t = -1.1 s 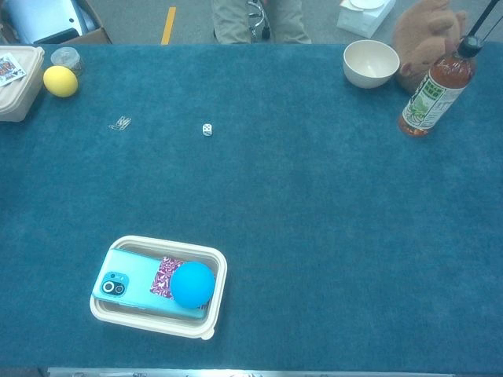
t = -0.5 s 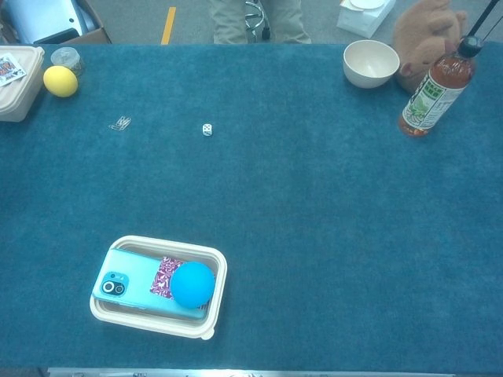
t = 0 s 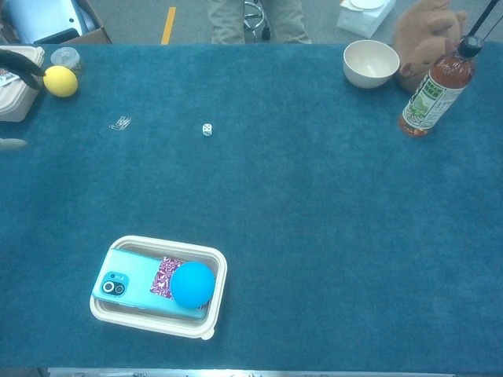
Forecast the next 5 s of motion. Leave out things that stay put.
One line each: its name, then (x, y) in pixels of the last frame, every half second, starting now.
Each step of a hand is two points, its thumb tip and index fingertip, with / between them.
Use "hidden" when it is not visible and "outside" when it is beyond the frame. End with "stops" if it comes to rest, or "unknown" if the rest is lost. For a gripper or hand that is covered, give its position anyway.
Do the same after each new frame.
small white die: (207, 130) (207, 130) (207, 130) (207, 130) (207, 130) (207, 130) (206, 129) (203, 129) (197, 131) stops
five-fingered robot hand: (26, 144)/(45, 75) (89, 151)/(121, 96) (129, 150)/(165, 103) (163, 145)/(198, 111) (185, 136)/(218, 115) (188, 138)/(219, 120) (186, 143)/(216, 124) (177, 144)/(208, 125) (167, 146)/(199, 127) (175, 142)/(206, 125) (175, 145)/(206, 128)

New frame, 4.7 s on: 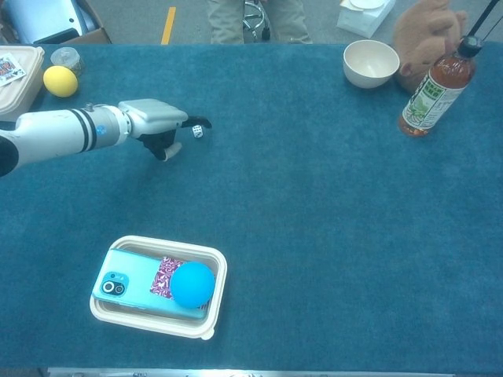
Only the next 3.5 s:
small white die: (197, 131) (196, 131) (192, 132) (189, 134) (189, 136) (190, 140) stops
five-fingered robot hand: (180, 145)/(210, 127) (171, 146)/(203, 128) (164, 142)/(195, 124) (158, 141)/(189, 124) (158, 149)/(190, 132) (152, 146)/(186, 127) (122, 119)/(154, 92) outside

